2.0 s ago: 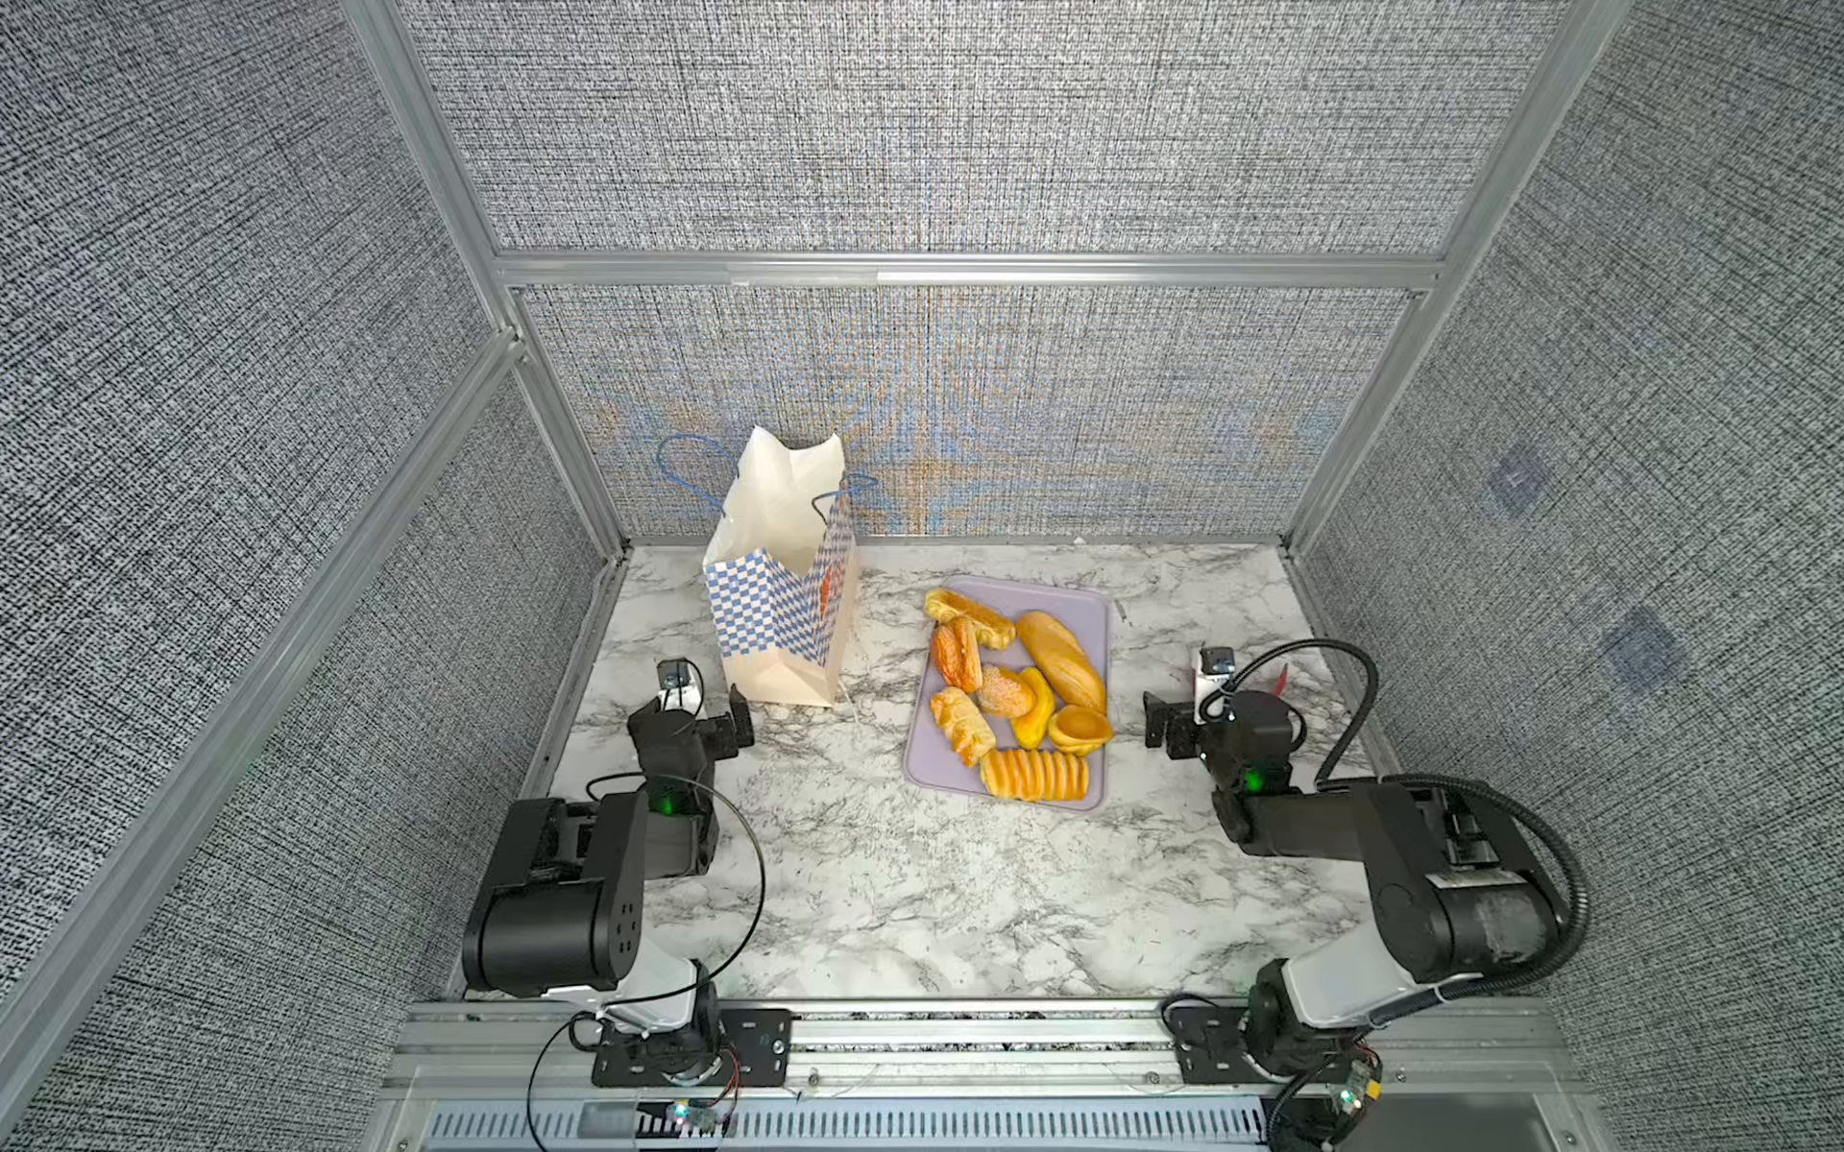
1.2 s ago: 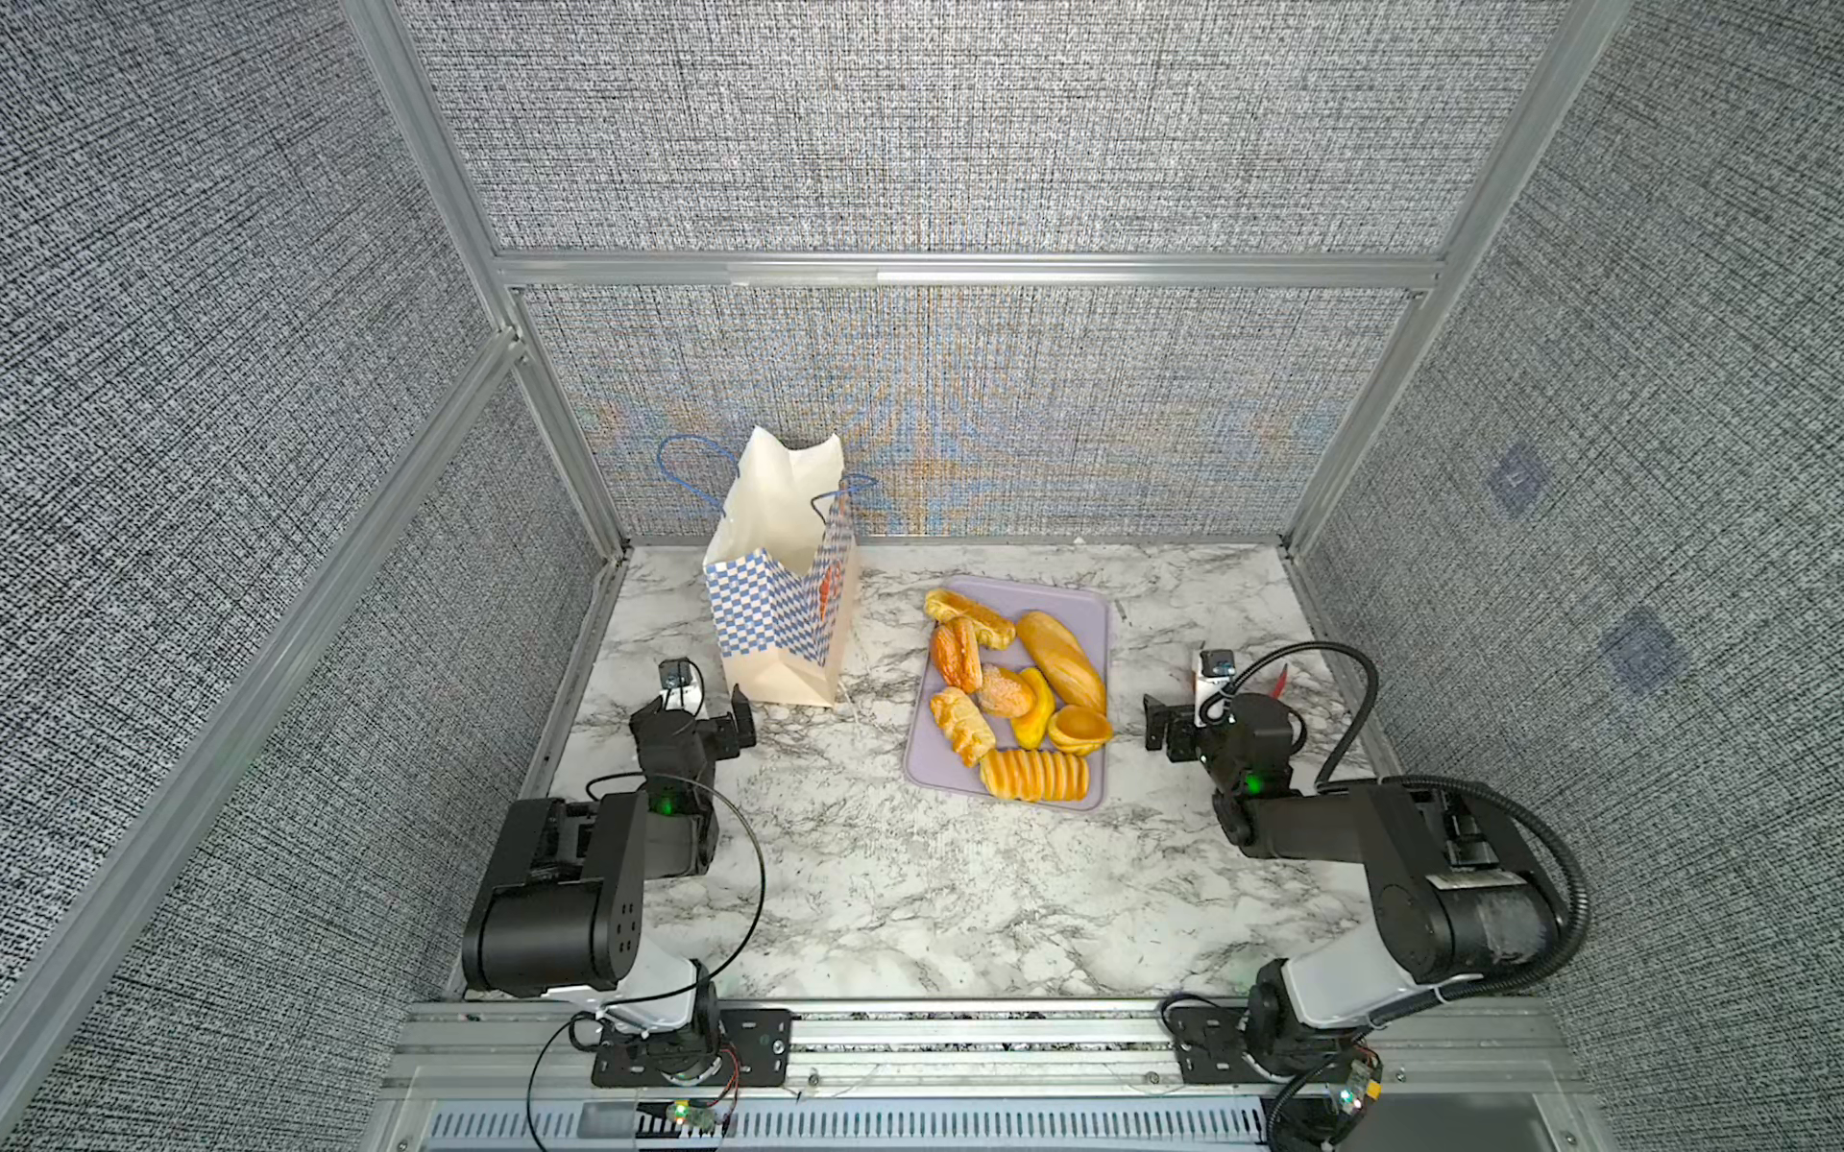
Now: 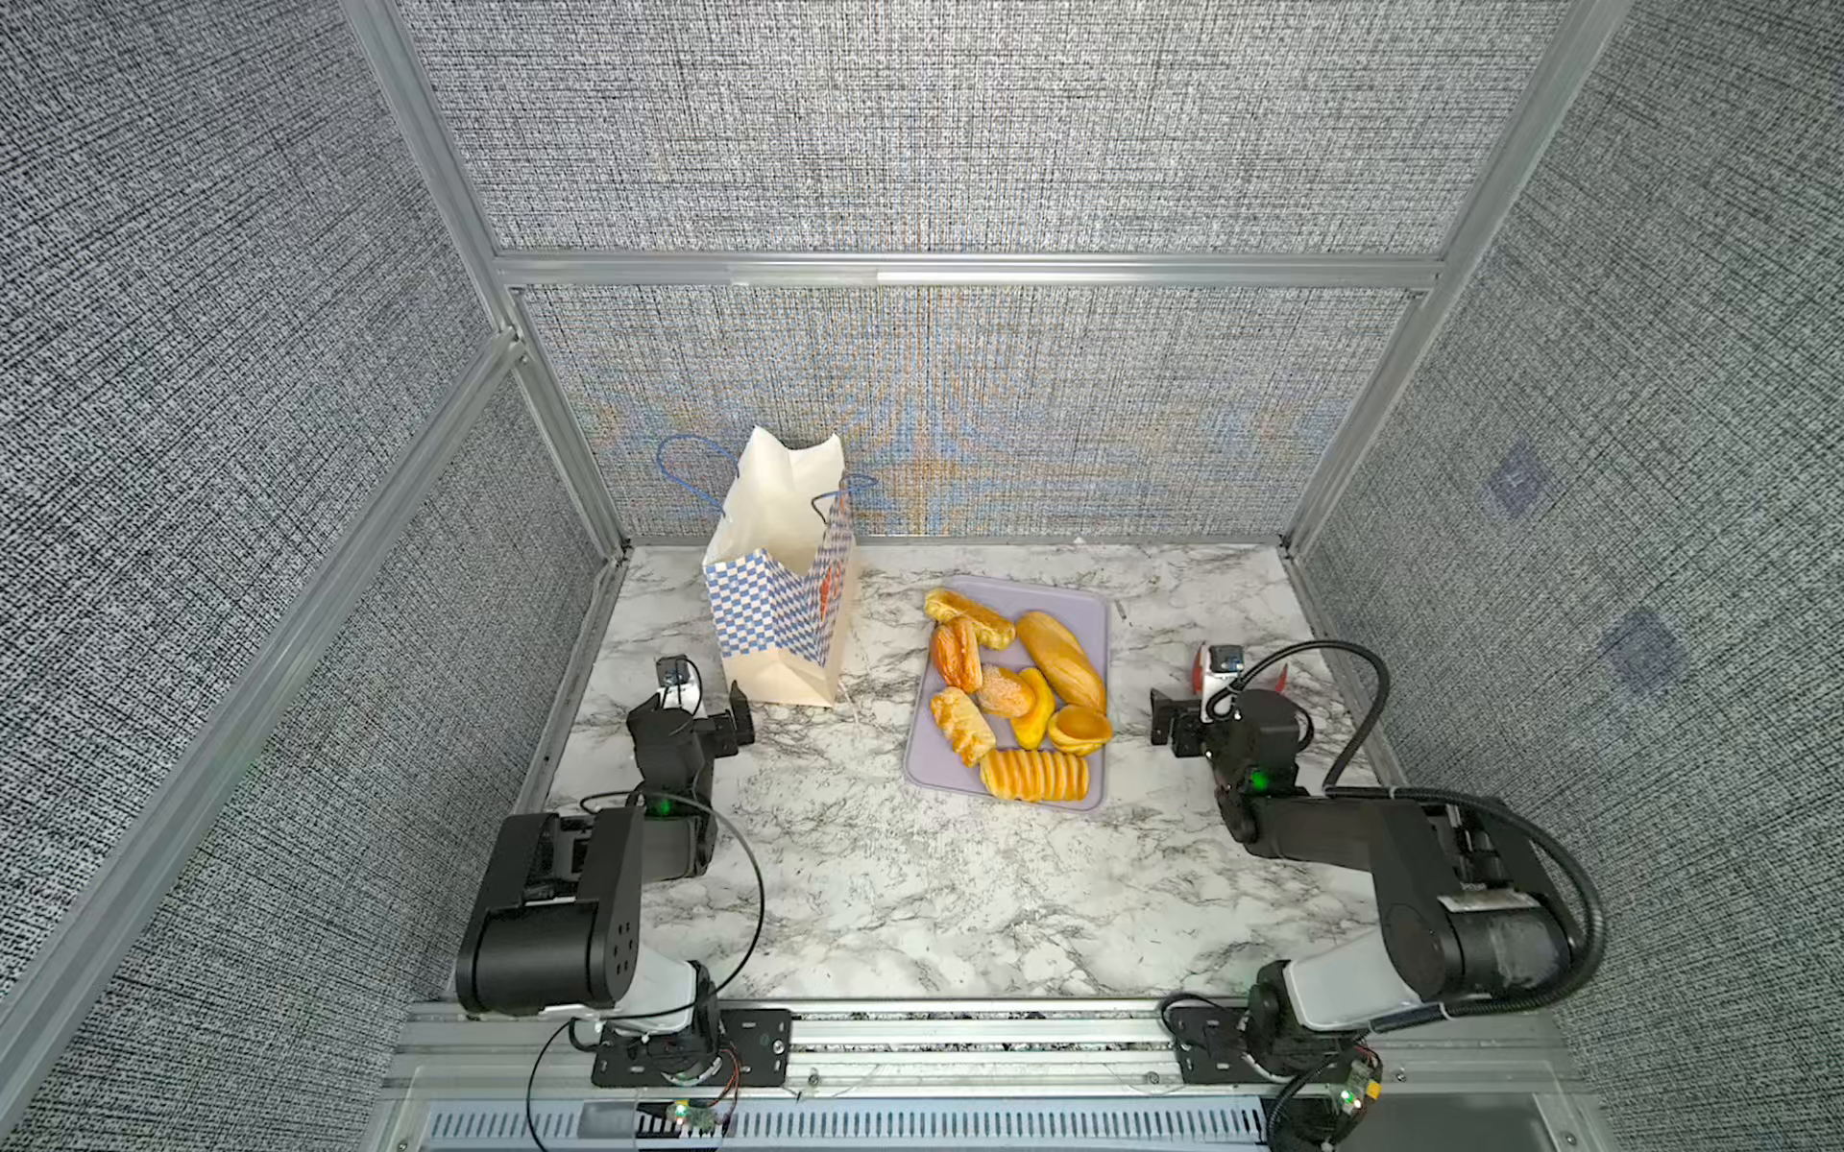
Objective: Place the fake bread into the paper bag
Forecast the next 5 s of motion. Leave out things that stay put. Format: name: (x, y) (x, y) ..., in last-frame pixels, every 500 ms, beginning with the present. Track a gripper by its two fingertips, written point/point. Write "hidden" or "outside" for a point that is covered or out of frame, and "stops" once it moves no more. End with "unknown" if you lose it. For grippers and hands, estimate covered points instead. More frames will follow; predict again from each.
checkered paper bag: (784, 573) (784, 573) (784, 573) (784, 573) (784, 573) (785, 574) (790, 585) (794, 630) (801, 676) (813, 697) (815, 697)
robot's left gripper: (661, 696)/(733, 686) (580, 671)/(656, 629) (563, 668)/(643, 619) (626, 587)/(692, 563) (680, 516)/(737, 506) (710, 539)/(752, 532) (732, 540)/(735, 540) (736, 604)/(739, 603) (737, 657)/(740, 656) (744, 689)/(754, 685) (677, 696)/(755, 663)
robot's right gripper: (1154, 692)/(1222, 689) (1206, 632)/(1279, 650) (1239, 661)/(1294, 697) (1177, 683)/(1227, 711) (1003, 677)/(1049, 670) (966, 694)/(1012, 679) (979, 696)/(1026, 683) (1008, 684)/(1064, 676) (1035, 681)/(1099, 677) (1091, 673)/(1154, 682) (1177, 721)/(1251, 751)

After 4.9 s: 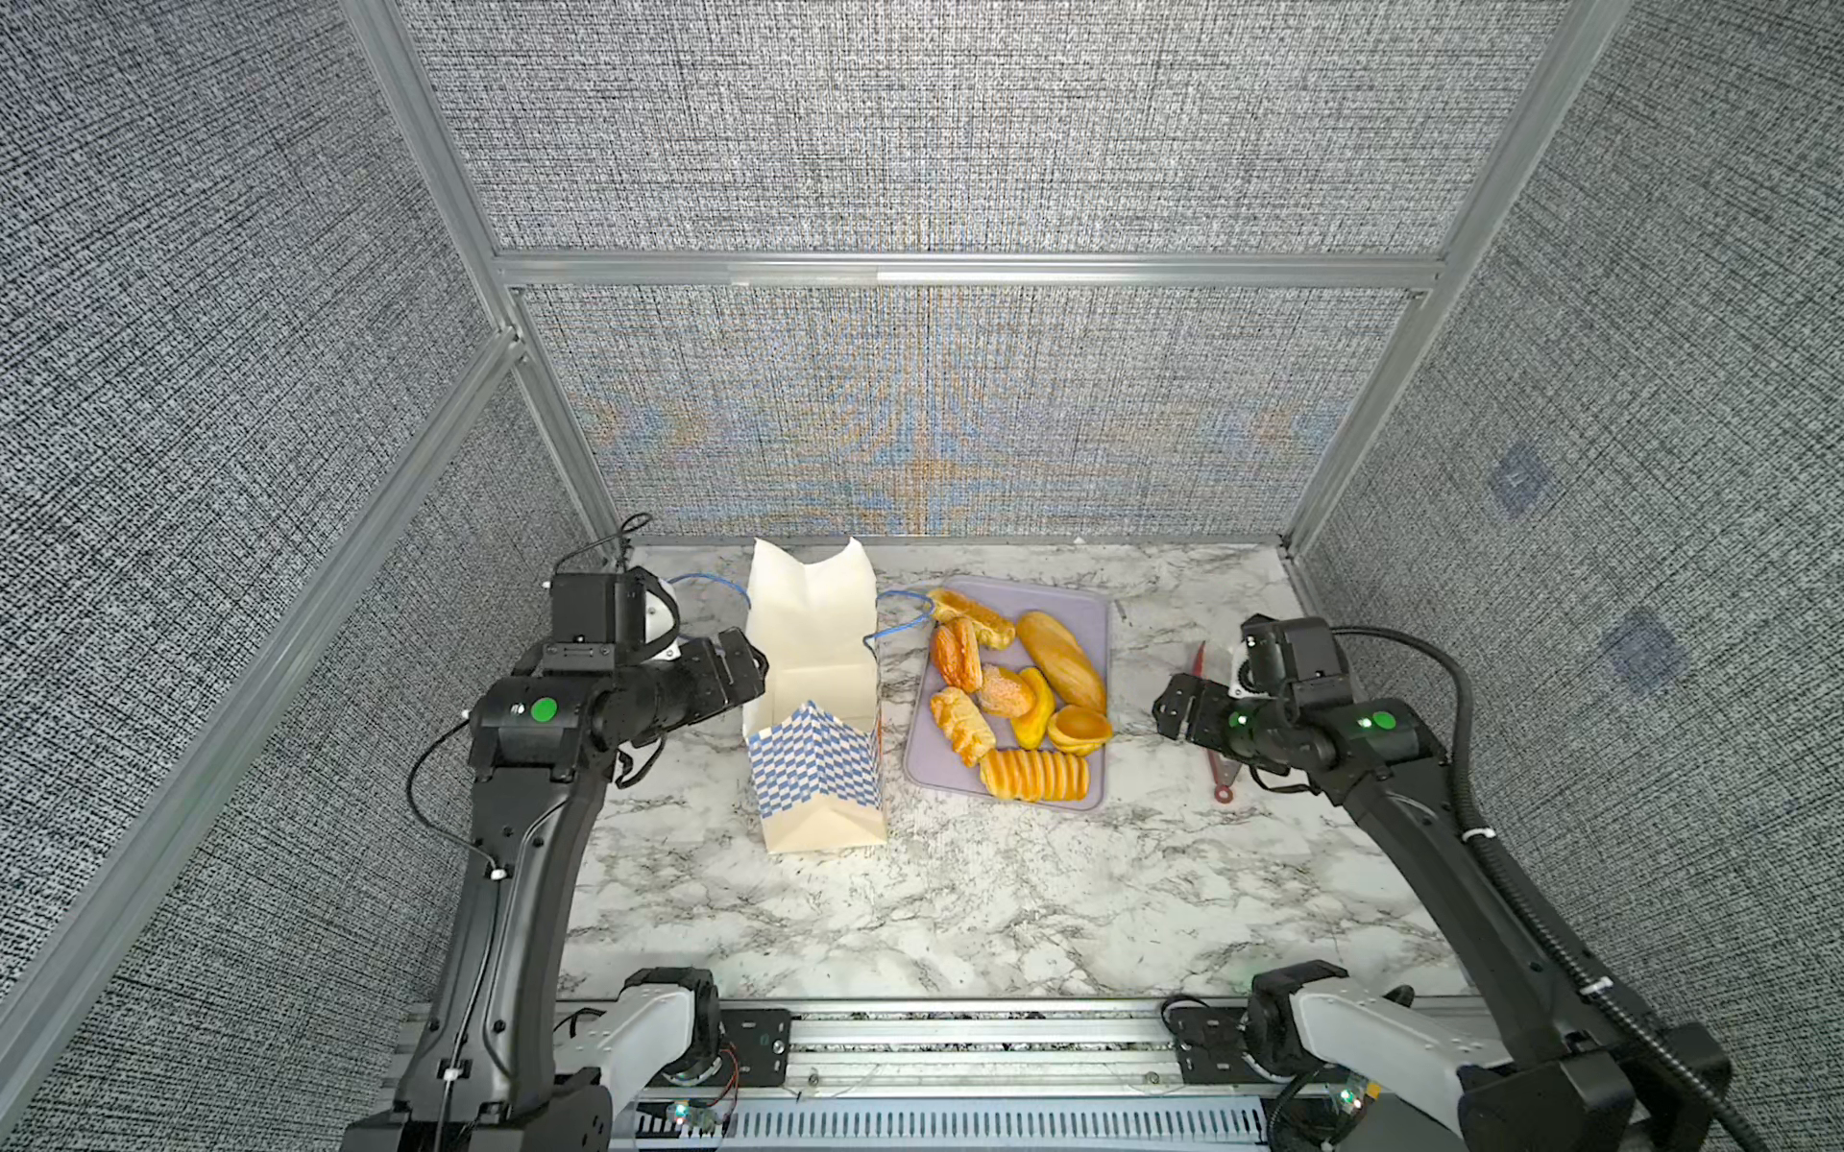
red tongs: (1230, 717) (1230, 717) (1230, 717) (1230, 717) (1228, 717) (1224, 708) (1214, 684) (1204, 660) (1166, 660) (1140, 678) (1088, 680)
robot's left gripper: (687, 698)/(764, 663) (667, 692)/(747, 660) (678, 696)/(754, 664) (687, 694)/(760, 663) (687, 696)/(760, 664) (686, 692)/(760, 659) (680, 680)/(755, 648) (671, 675)/(747, 641) (668, 664)/(747, 631) (675, 682)/(753, 649) (693, 694)/(768, 664)
robot's right gripper: (1156, 708)/(1229, 732) (1191, 740)/(1261, 772) (1198, 737)/(1261, 761) (1202, 733)/(1265, 751) (1197, 731)/(1254, 746) (1209, 739)/(1248, 750) (1209, 696)/(1245, 706) (1188, 672)/(1216, 683) (1153, 673)/(1177, 680) (1131, 695)/(1157, 698) (1086, 706)/(1116, 705)

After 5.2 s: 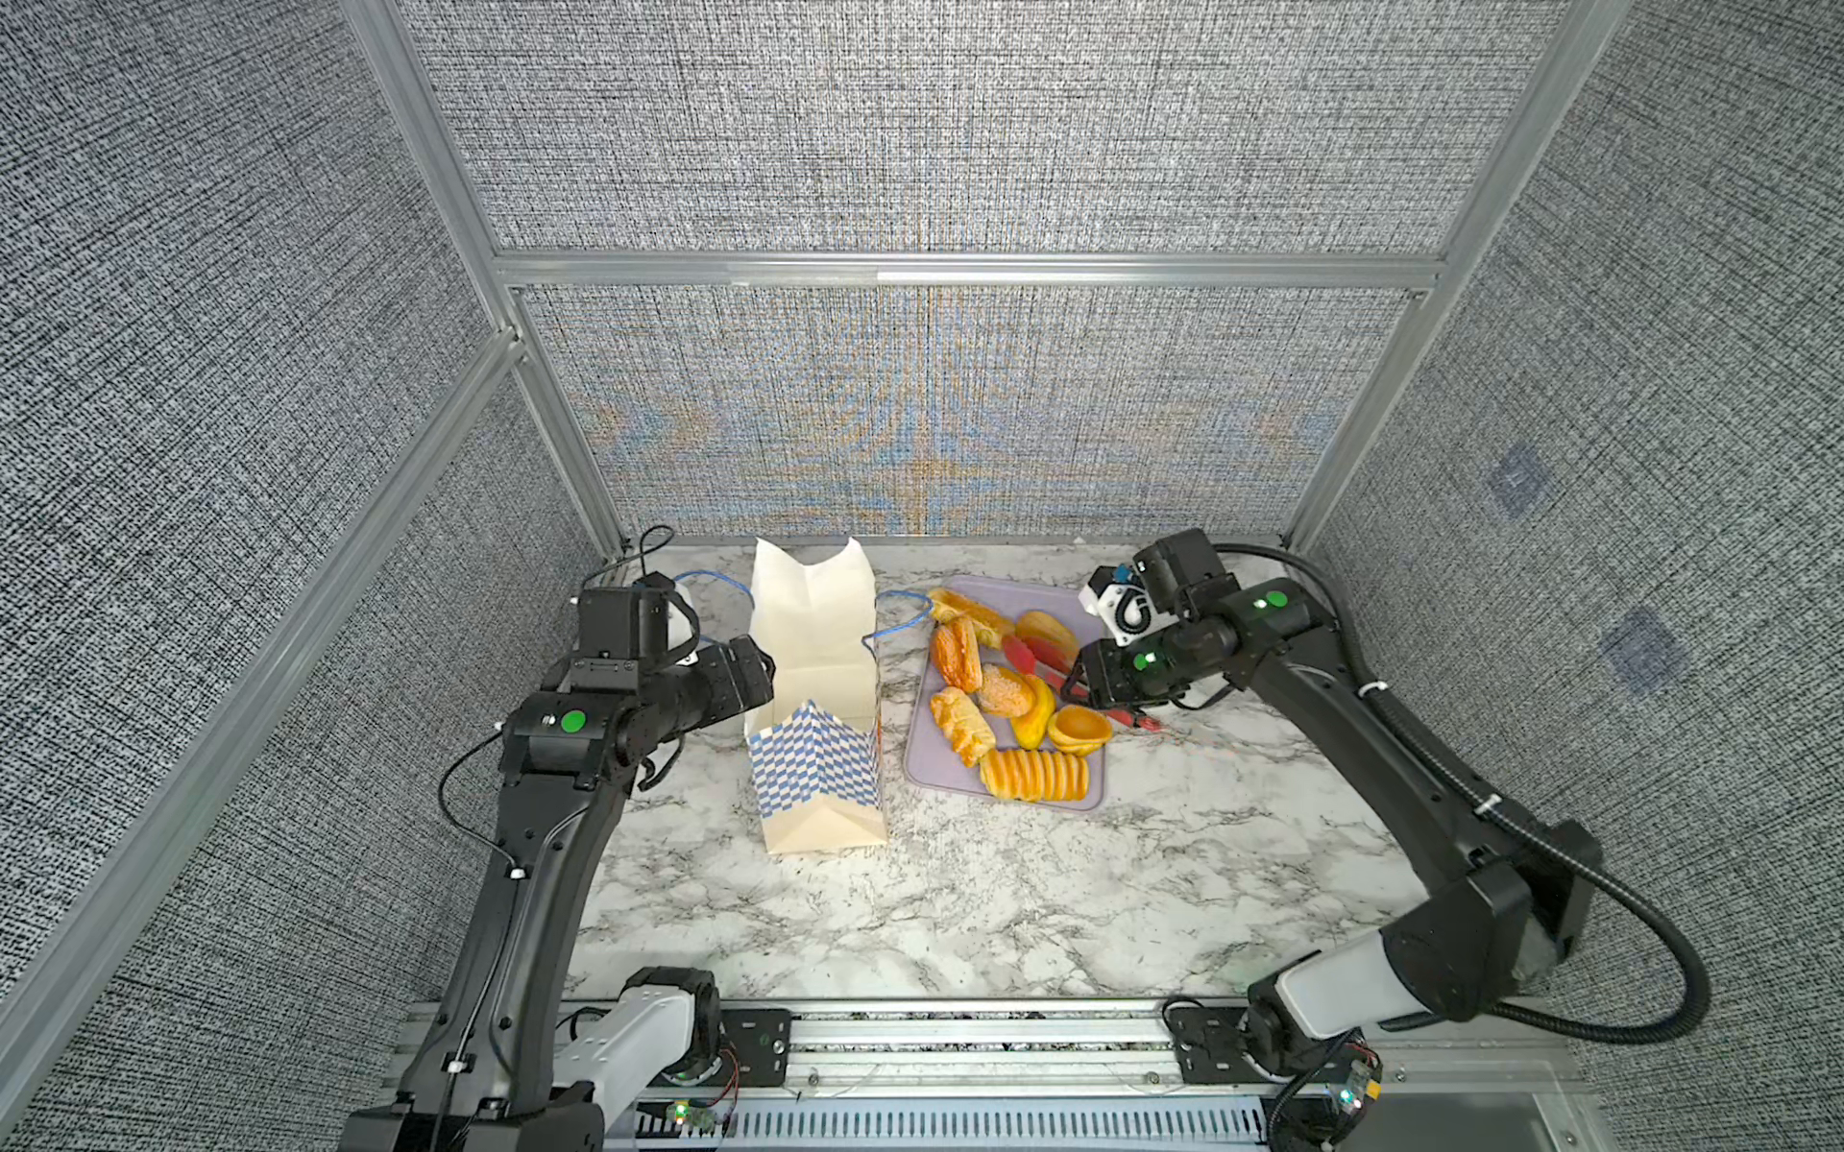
red tongs: (1066, 680) (1039, 664) (1011, 648) (997, 662) (996, 662) (1004, 657) (1016, 646) (1034, 639) (1053, 618) (1060, 564) (994, 539)
glazed brown pastry: (957, 657) (957, 657) (957, 657) (957, 657) (957, 656) (960, 651) (969, 635) (985, 625) (1003, 590) (1003, 521) (922, 490)
robot's left gripper: (702, 692)/(771, 665) (724, 693)/(769, 676) (730, 693)/(765, 679) (730, 692)/(765, 678) (730, 694)/(766, 680) (724, 697)/(773, 677) (727, 695)/(769, 678) (734, 693)/(768, 679) (733, 683)/(766, 670) (750, 677)/(754, 675) (755, 668)/(757, 667)
robot's right gripper: (1064, 695)/(1094, 694) (1029, 659)/(1060, 655) (1009, 662)/(1043, 658) (997, 675)/(1031, 668) (994, 673)/(1022, 668) (1005, 668)/(1027, 664) (1018, 657)/(1040, 652) (1039, 657)/(1061, 653) (1060, 638)/(1083, 635) (1067, 590)/(1089, 588) (1007, 568)/(1024, 567)

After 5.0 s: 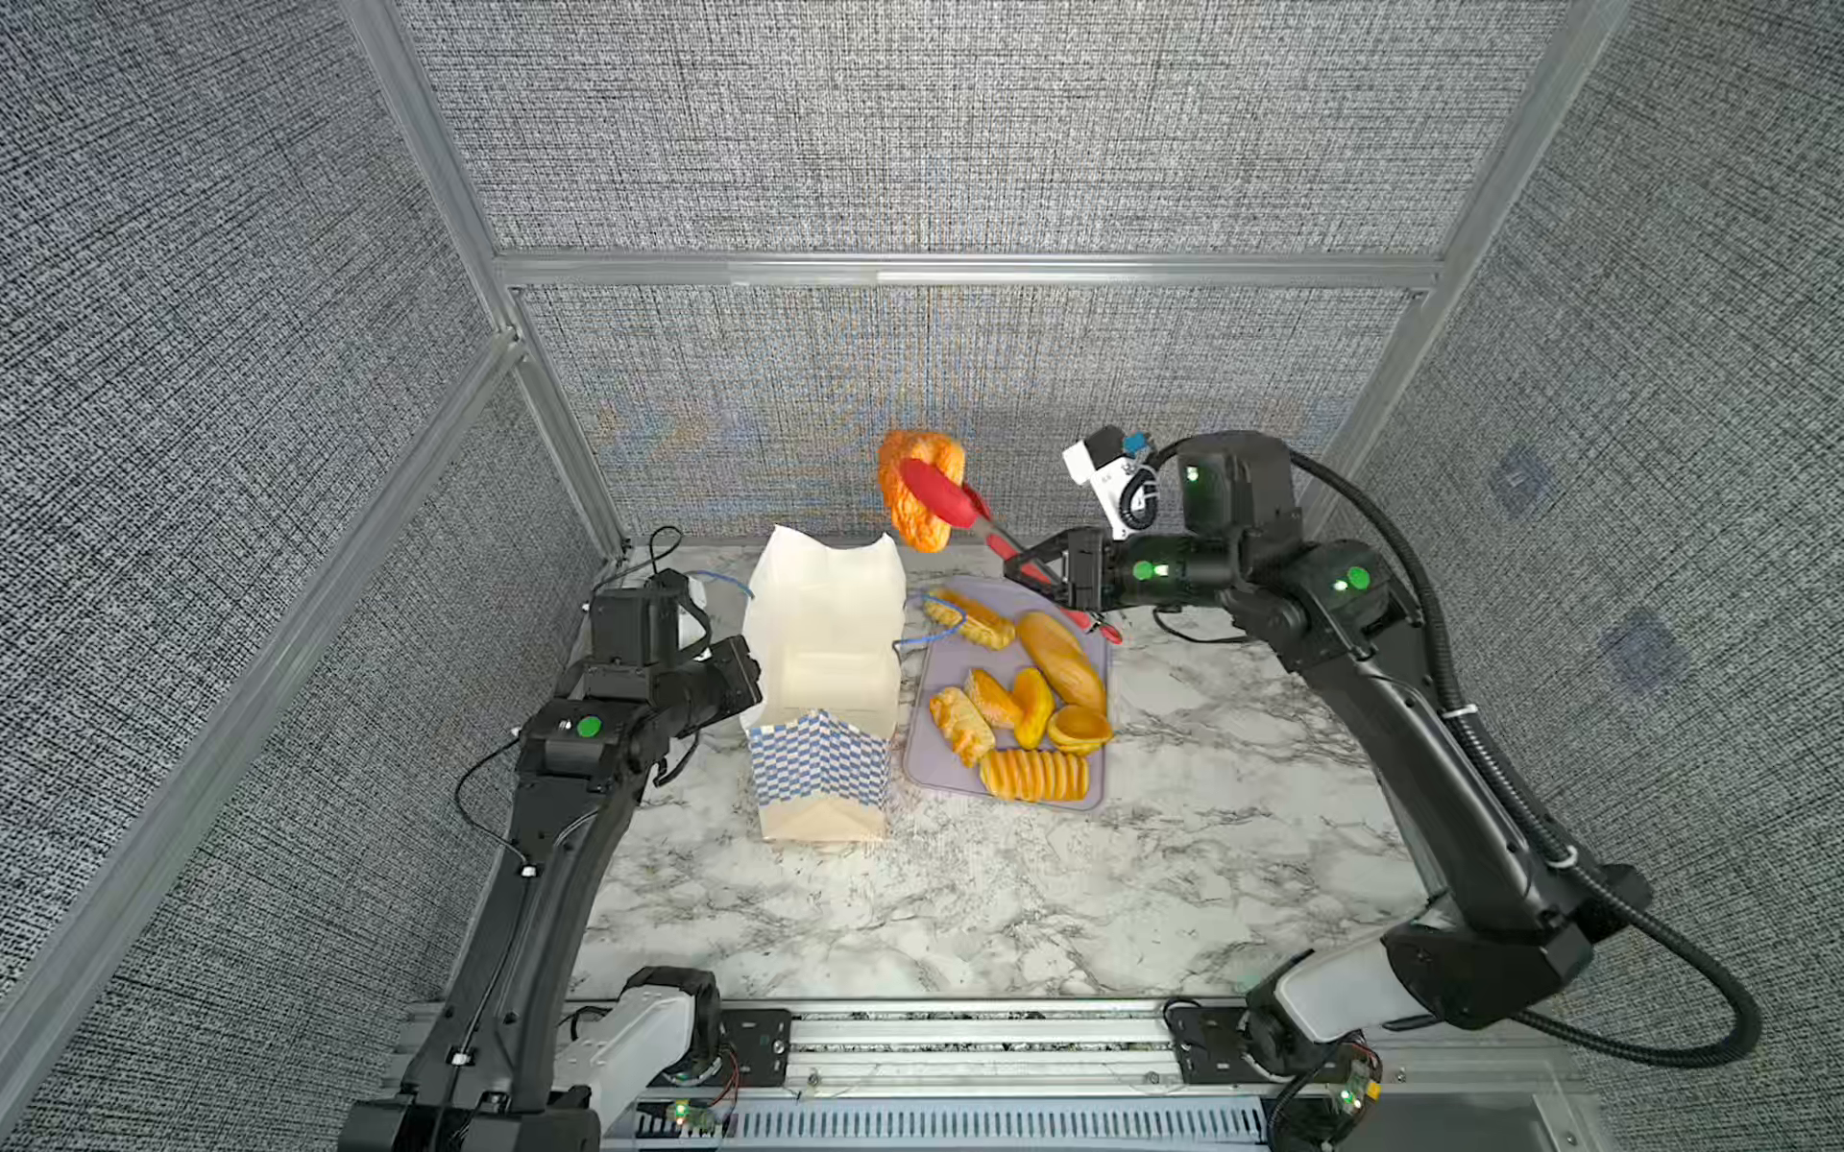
checkered paper bag: (824, 685) (798, 683) (783, 685) (788, 690) (792, 691) (794, 692) (797, 696) (826, 692) stops
red tongs: (994, 539) (905, 565) (881, 621) (893, 654) (898, 657) (897, 647) (912, 610) (1017, 585) (1100, 646) (1108, 701) (1077, 711)
glazed brown pastry: (922, 490) (826, 528) (809, 596) (826, 629) (836, 631) (818, 689) (802, 727) (838, 723) stops
robot's left gripper: (754, 668)/(757, 667) (727, 660)/(729, 659) (716, 662)/(719, 661) (725, 660)/(728, 659) (731, 664)/(734, 663) (733, 666)/(736, 665) (748, 671)/(750, 670) (772, 668)/(774, 667) (730, 670)/(776, 652) stops
robot's right gripper: (1007, 568)/(1024, 567) (910, 591)/(927, 588) (897, 650)/(916, 646) (905, 677)/(926, 671) (905, 679)/(931, 671) (902, 677)/(934, 667) (911, 635)/(942, 625) (1026, 604)/(1059, 599) (1095, 674)/(1131, 672) (1104, 724)/(1140, 725) (1065, 731)/(1098, 729)

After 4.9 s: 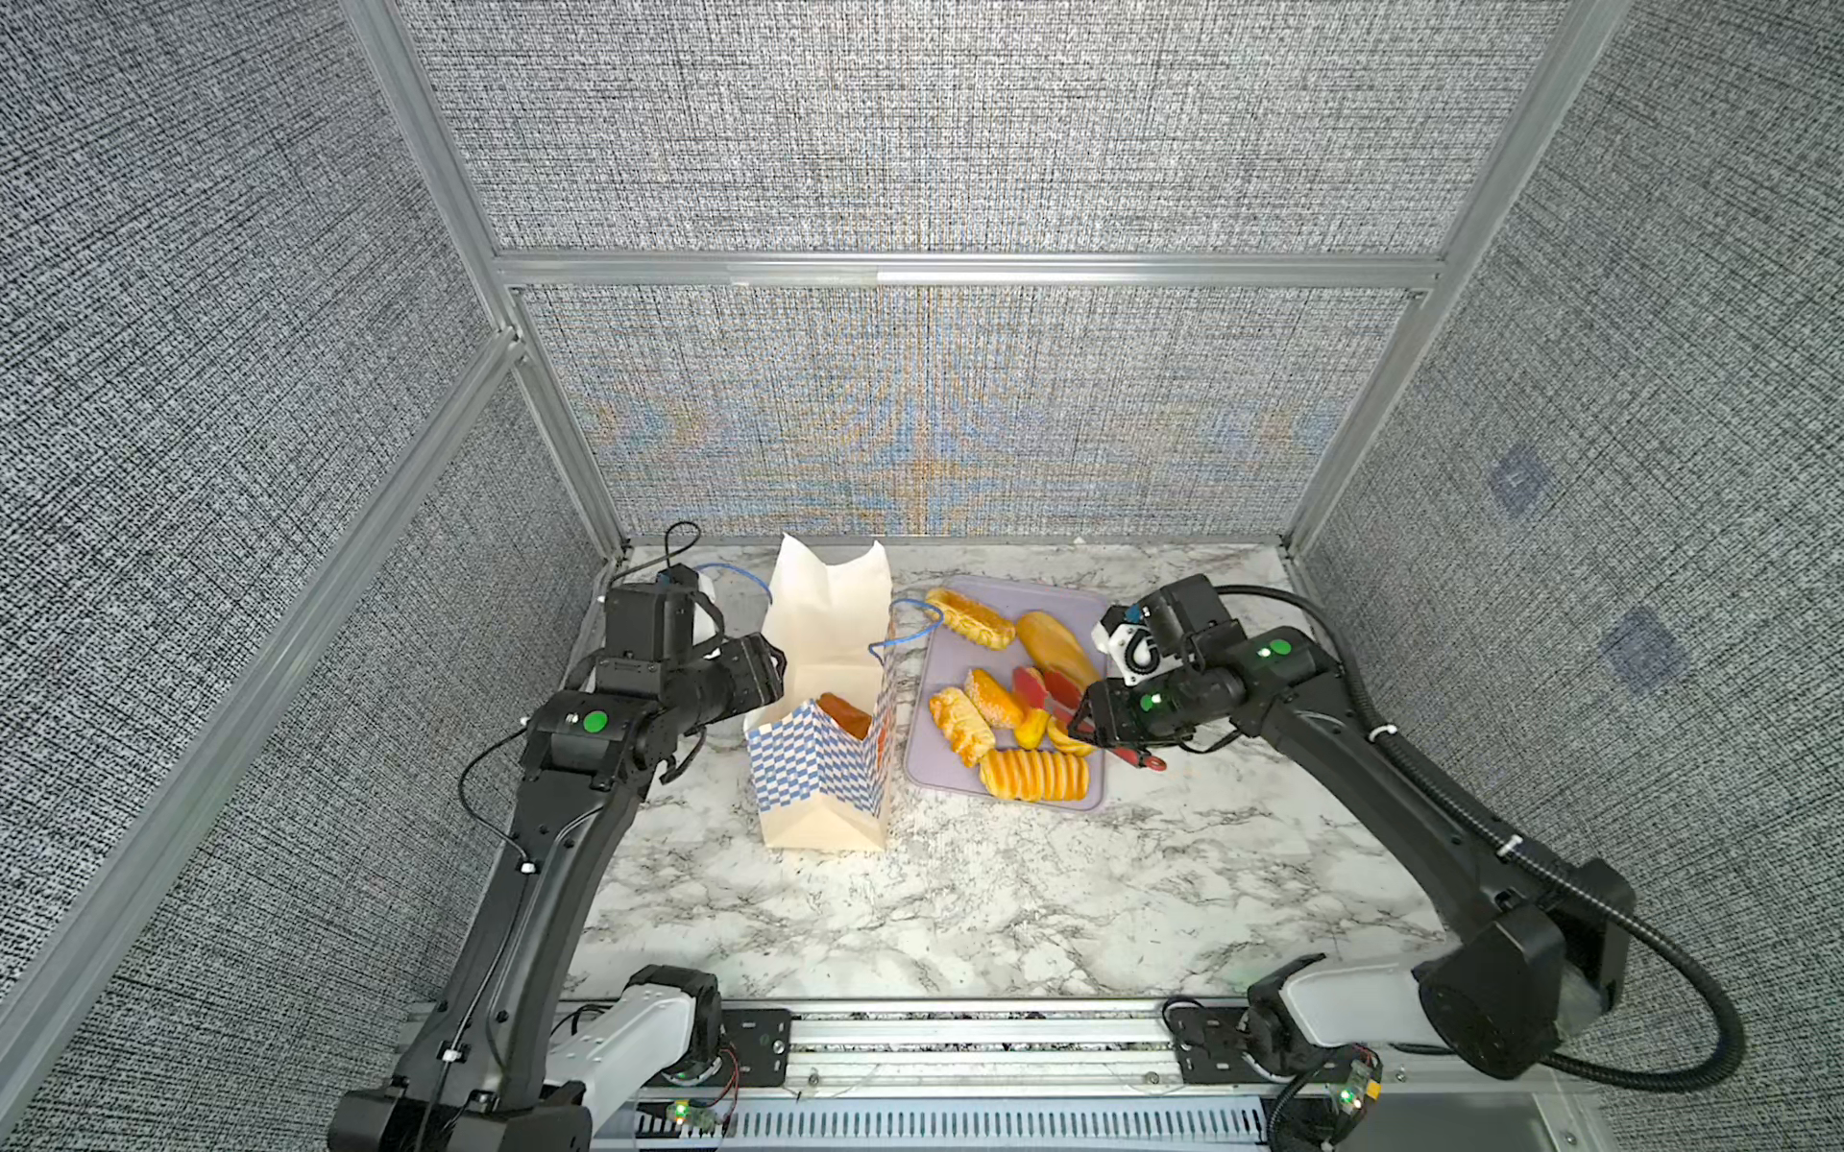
red tongs: (1080, 711) (1052, 709) (1041, 711) (1037, 710) (1037, 707) (1037, 706) (1046, 690) (1061, 660) (1065, 624) (1049, 575) (1006, 553)
small round tart bread: (994, 697) (994, 697) (994, 697) (993, 695) (992, 693) (991, 688) (995, 667) (1009, 633) (1012, 583) (985, 523) (932, 504)
robot's right gripper: (1071, 732)/(1104, 731) (1047, 729)/(1081, 723) (1038, 731)/(1073, 721) (1032, 733)/(1067, 722) (1035, 734)/(1064, 724) (1043, 723)/(1067, 715) (1052, 705)/(1075, 698) (1069, 680)/(1092, 676) (1075, 645)/(1096, 645) (1059, 596)/(1077, 597) (1020, 580)/(1033, 582)

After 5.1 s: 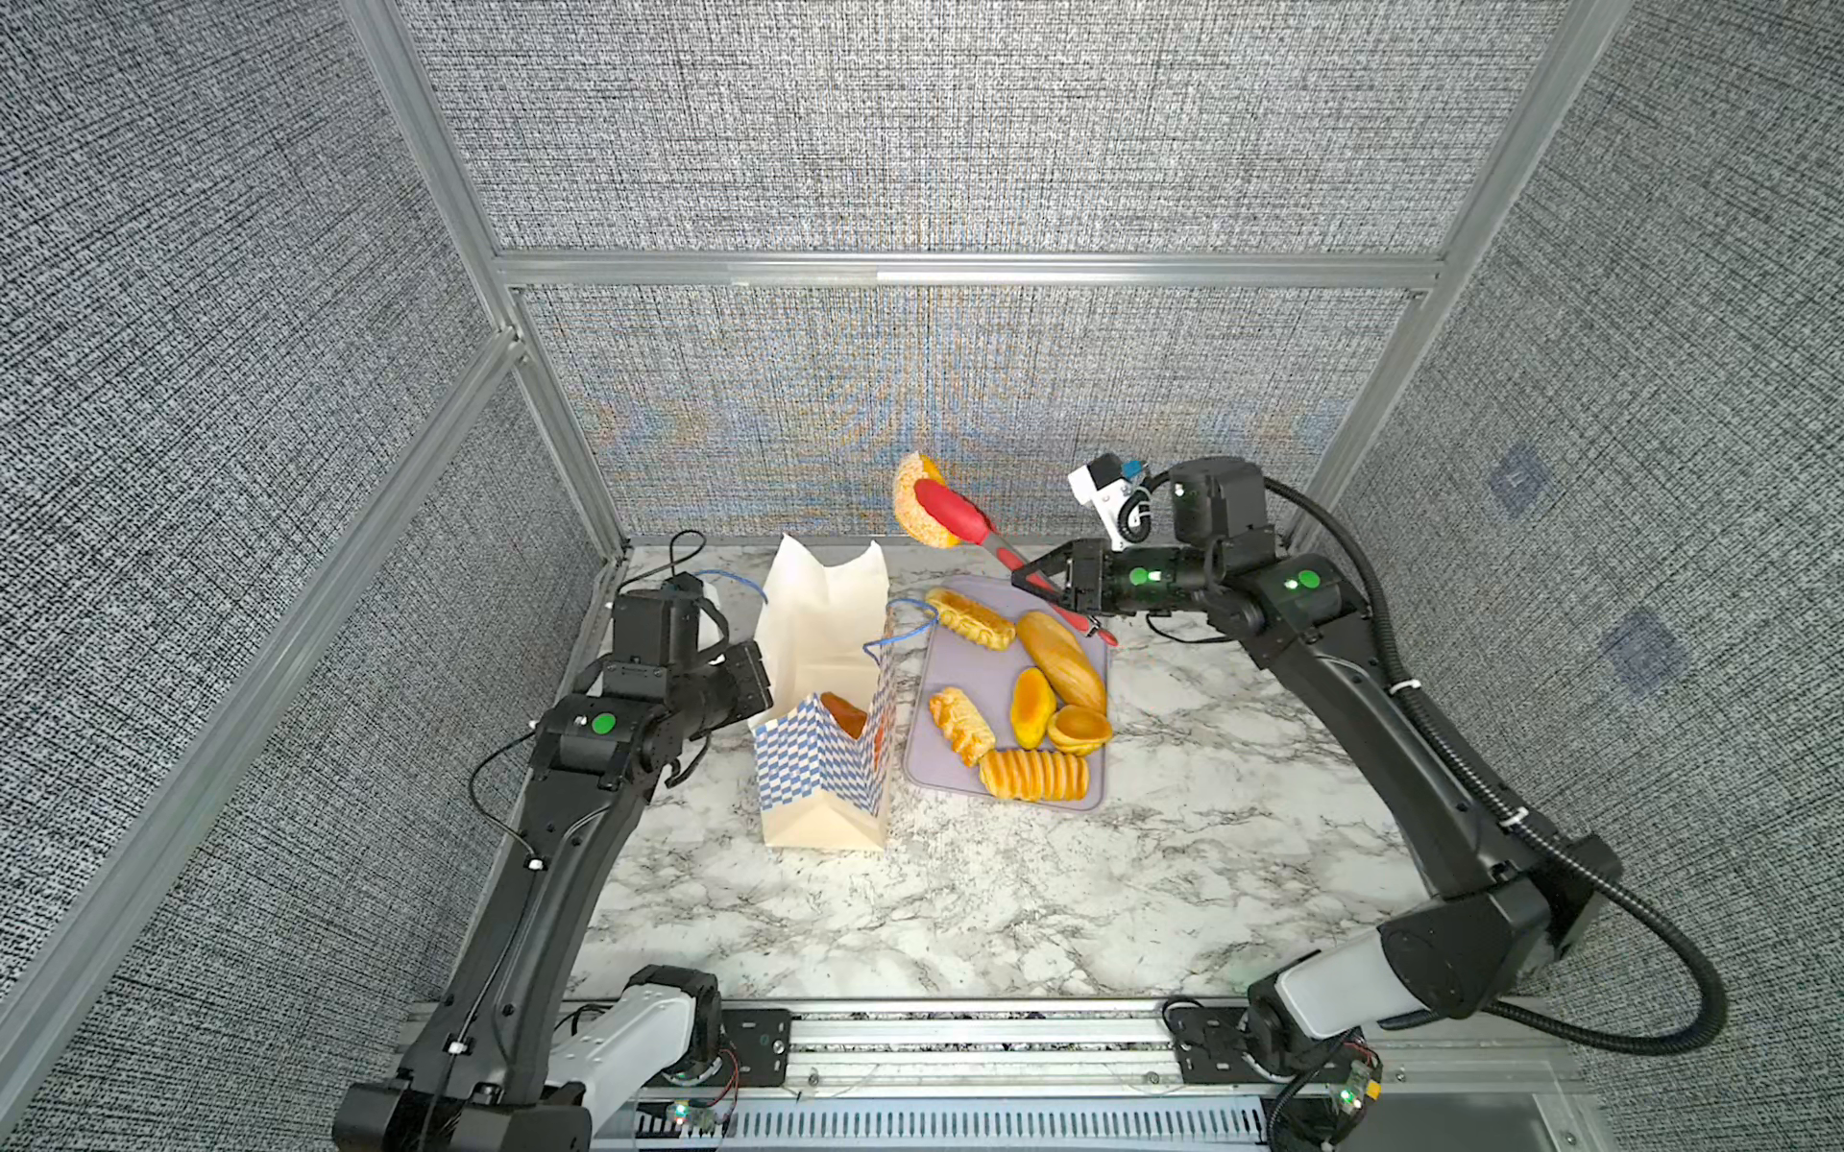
red tongs: (1000, 550) (951, 562) (925, 593) (925, 605) (932, 600) (948, 590) (1024, 572) (1051, 600) (1055, 648) (1031, 684) (1017, 700)
small round tart bread: (925, 501) (867, 518) (850, 564) (847, 599) (852, 641) (867, 688) stops
robot's right gripper: (1014, 579)/(1027, 581) (966, 588)/(980, 589) (949, 617)/(966, 615) (942, 630)/(965, 625) (940, 627)/(964, 621) (956, 613)/(980, 606) (1028, 588)/(1055, 588) (1058, 621)/(1085, 624) (1047, 665)/(1075, 667) (1022, 703)/(1050, 701) (1012, 728)/(1044, 716)

